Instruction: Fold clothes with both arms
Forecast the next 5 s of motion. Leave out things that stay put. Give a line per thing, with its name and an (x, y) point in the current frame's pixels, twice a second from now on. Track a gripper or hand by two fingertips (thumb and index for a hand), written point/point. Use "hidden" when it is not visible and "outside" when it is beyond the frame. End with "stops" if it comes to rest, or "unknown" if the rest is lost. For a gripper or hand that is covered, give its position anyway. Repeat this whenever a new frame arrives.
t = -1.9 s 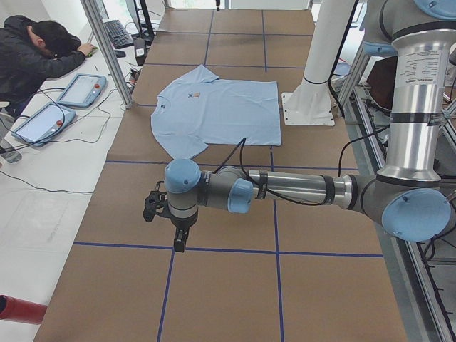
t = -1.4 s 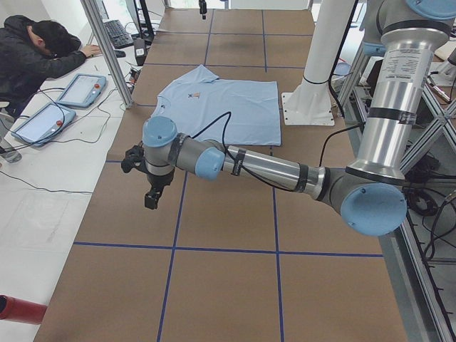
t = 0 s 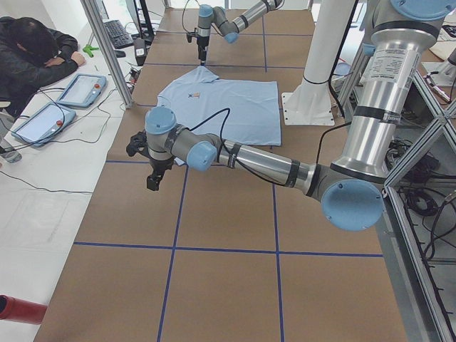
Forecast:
robot's left gripper: (156, 188)/(169, 170) (156, 191)/(168, 173) (155, 193)/(168, 175) (154, 195)/(167, 176) (154, 199)/(167, 180) (152, 201)/(165, 182) (151, 198)/(163, 179) (159, 179)/(166, 160) (175, 161)/(176, 144) (176, 164)/(176, 149) (180, 169)/(179, 155)
robot's right gripper: (203, 67)/(201, 61) (203, 71)/(201, 65) (201, 69)/(201, 68) (198, 69)/(198, 69) (197, 77)/(197, 77) (184, 88)/(184, 88) (181, 93)/(181, 87) (186, 89)/(186, 80) (197, 69)/(199, 60) (205, 62)/(206, 54) (205, 63)/(207, 54)

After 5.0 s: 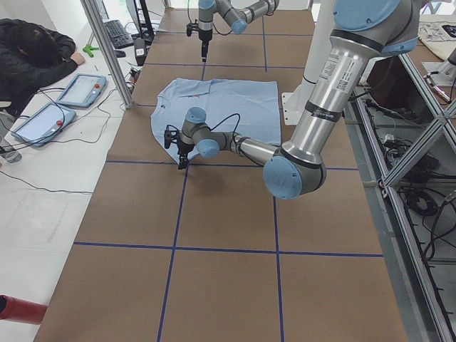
robot's left gripper: (180, 169)/(180, 155) (182, 168)/(181, 157) (181, 163)/(181, 160) (179, 151)/(179, 151) (180, 125)/(180, 125) (180, 115)/(180, 115) (179, 115)/(178, 114) (179, 114)/(179, 105) (191, 119)/(191, 105) (206, 130)/(209, 115) (212, 135)/(216, 120)
robot's right gripper: (205, 63)/(207, 54) (205, 63)/(206, 55) (205, 64)/(206, 55) (205, 63)/(206, 55) (205, 63)/(206, 55) (205, 63)/(207, 55) (206, 64)/(208, 56) (206, 65)/(208, 56) (219, 65)/(222, 58) (247, 77)/(249, 69) (266, 85)/(268, 77)

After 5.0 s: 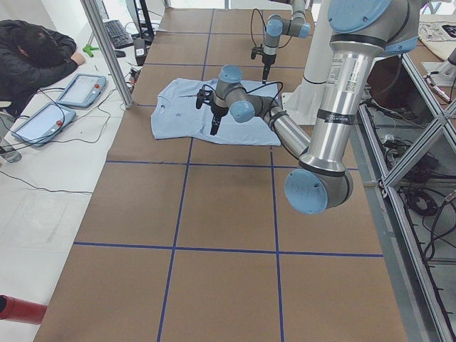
robot's left gripper: (212, 135)/(216, 120) (213, 134)/(216, 119) (212, 135)/(216, 120) (212, 135)/(216, 120) (212, 135)/(216, 120) (212, 135)/(216, 120) (215, 137)/(217, 122) (250, 134)/(245, 120) (275, 141)/(267, 128) (280, 148)/(273, 136) (280, 149)/(273, 139)
robot's right gripper: (267, 86)/(269, 77) (272, 86)/(273, 77) (273, 86)/(274, 80) (274, 86)/(275, 81) (275, 87)/(276, 82) (275, 85)/(275, 84) (274, 84)/(274, 84) (272, 82)/(272, 82) stops

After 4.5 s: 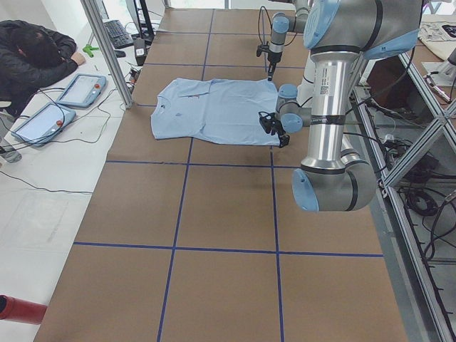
light blue T-shirt: (217, 111) (217, 111) (217, 111) (217, 111) (217, 109) (223, 108) (233, 105) (236, 105) (230, 107) (225, 108) (220, 108)
human hand on the right: (80, 56)/(85, 61) (80, 56)/(85, 61) (80, 56)/(85, 61) (80, 56)/(85, 61) (80, 56)/(85, 61) (80, 56)/(85, 61) (80, 56)/(85, 61) (80, 56)/(85, 61) (80, 56)/(85, 61) (73, 51)/(76, 57) (49, 36)/(48, 41)
human hand on the left: outside outside outside outside outside outside outside (53, 57)/(49, 66) (48, 56)/(46, 65) (46, 58)/(46, 65) (41, 60)/(43, 67)
robot's left gripper: (280, 148)/(273, 136) (280, 149)/(273, 139) (278, 147)/(275, 142) (277, 143)/(277, 143) (278, 138)/(278, 137) (286, 123)/(286, 123) (298, 114)/(298, 113) (299, 113)/(299, 112) (280, 115)/(280, 115) (258, 119)/(258, 118) (232, 117)/(232, 117)
robot's right gripper: (270, 82)/(270, 81) (269, 81)/(269, 81) (269, 81)/(269, 81) (269, 81)/(269, 81) (268, 76)/(268, 76) (276, 69)/(276, 69) (289, 62)/(289, 62) (287, 61)/(287, 61) (265, 62)/(265, 62) (240, 63)/(240, 63) (226, 61)/(226, 61)

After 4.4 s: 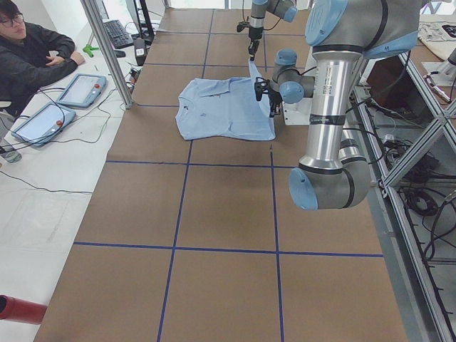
light blue T-shirt: (227, 108) (222, 108) (217, 108) (213, 108) (212, 108) stops
human hand on the right: (80, 56)/(85, 61) (56, 41)/(56, 46) (32, 26)/(28, 30) (14, 15)/(8, 19) outside outside outside outside outside outside outside
human hand on the left: (47, 58)/(46, 65) (43, 60)/(44, 66) (38, 62)/(41, 67) (35, 63)/(39, 68) outside outside outside outside outside outside outside
robot's left gripper: (266, 118)/(266, 118) (239, 118)/(239, 118) (218, 121)/(218, 121) (202, 131)/(202, 131) (194, 132)/(194, 132) (187, 131)/(187, 130) (185, 133)/(185, 132) (184, 130)/(184, 130) (184, 131)/(184, 128) (185, 133)/(183, 121) (186, 129)/(183, 116)
robot's right gripper: (246, 62)/(246, 62) (230, 61)/(230, 61) (213, 62)/(213, 62) (196, 68)/(196, 68) (190, 72)/(190, 72) (190, 72)/(190, 72) (190, 72)/(190, 72) (189, 73)/(190, 73) (189, 74)/(192, 72) (191, 74)/(197, 69) (211, 73)/(215, 68)

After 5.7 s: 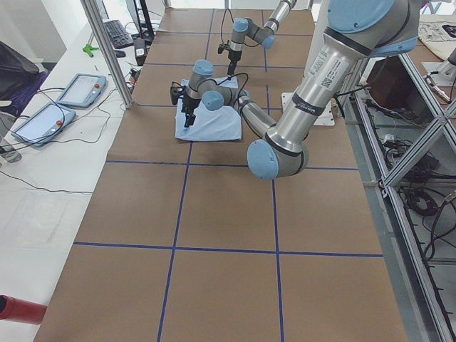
light blue T-shirt: (209, 110) (215, 105) (222, 101) (228, 96) (234, 94) (240, 93) stops
robot's left gripper: (186, 127)/(183, 113) (186, 127)/(184, 113) (186, 126)/(184, 112) (187, 124)/(184, 110) (189, 123)/(186, 109) (194, 121)/(192, 106) (227, 121)/(221, 107) (253, 127)/(243, 116) (253, 129)/(245, 120) (251, 128)/(246, 123) (243, 124)/(243, 124)
robot's right gripper: (230, 81)/(232, 75) (232, 82)/(233, 79) (235, 77)/(235, 77) (258, 70)/(258, 70) (280, 72)/(280, 71) (280, 72)/(280, 69) (256, 64)/(258, 60) (247, 63)/(250, 60) stops

